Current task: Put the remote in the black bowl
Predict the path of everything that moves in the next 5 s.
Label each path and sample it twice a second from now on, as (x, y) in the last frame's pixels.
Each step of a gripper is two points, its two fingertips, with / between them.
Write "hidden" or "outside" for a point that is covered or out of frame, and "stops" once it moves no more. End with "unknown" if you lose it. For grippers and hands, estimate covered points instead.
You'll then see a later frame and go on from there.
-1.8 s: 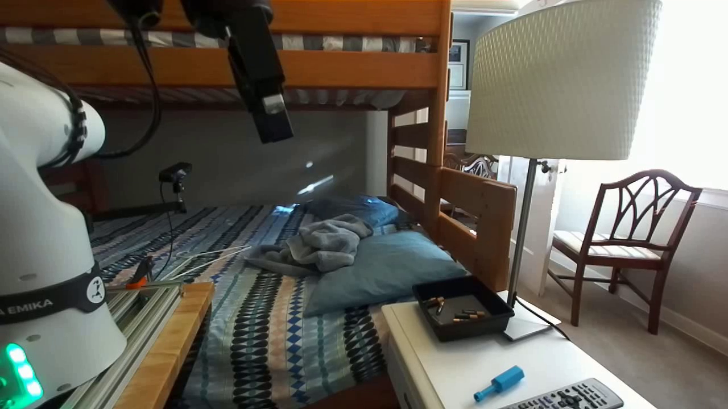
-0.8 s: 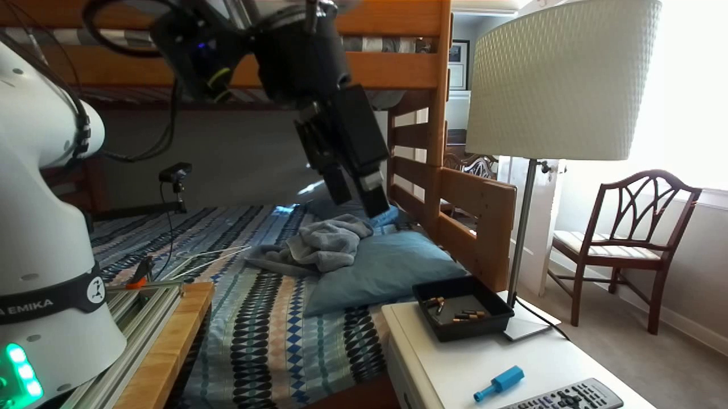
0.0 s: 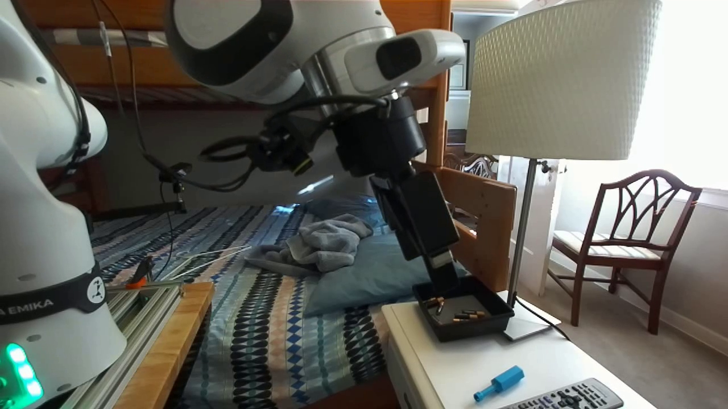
gripper: (450, 287)/(419, 259) (504, 343)/(463, 303) (564, 384)/(510, 341) (602, 379)/(542, 340) (577, 370)/(524, 335) outside/(526, 370) outside/(546, 390) outside/(549, 376) outside/(541, 382) outside/(549, 392) outside/(556, 397)

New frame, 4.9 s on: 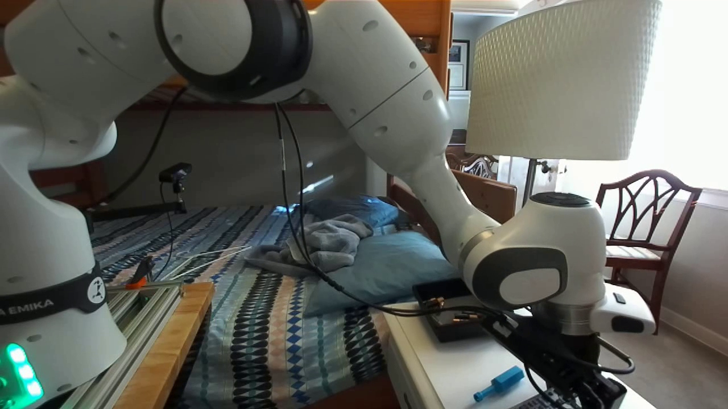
gray remote control: (562, 407) (540, 397) (505, 351) (472, 316) (464, 300) stops
gripper: outside/(556, 396) outside/(553, 386) (546, 352)/(518, 336) (503, 311)/(478, 301) (492, 283)/(469, 279) (483, 276)/(461, 274) (482, 279)/(461, 276) (488, 286)/(461, 282) (509, 296)/(471, 287) (494, 310)/(457, 293) (454, 295)/(433, 273)

